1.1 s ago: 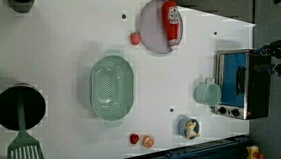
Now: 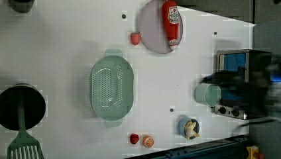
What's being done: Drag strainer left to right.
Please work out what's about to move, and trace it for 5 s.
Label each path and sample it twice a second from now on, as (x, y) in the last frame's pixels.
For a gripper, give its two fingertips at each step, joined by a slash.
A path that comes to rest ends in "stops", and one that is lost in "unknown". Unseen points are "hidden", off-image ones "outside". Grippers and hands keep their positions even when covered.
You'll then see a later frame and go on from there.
green oval strainer: (112, 88) (112, 88) (112, 88) (113, 88) (118, 87) (126, 86) (139, 86) (151, 86) (163, 86) (173, 85) (182, 84)
black robot gripper: (200, 82)/(218, 101) (145, 82)/(160, 104) (127, 75)/(135, 99) (115, 77)/(119, 99) (122, 75)/(125, 96) (131, 74)/(133, 94) (143, 75)/(145, 94) (155, 75)/(157, 94) (166, 76)/(168, 94) (175, 76)/(177, 93) (184, 76)/(186, 93)

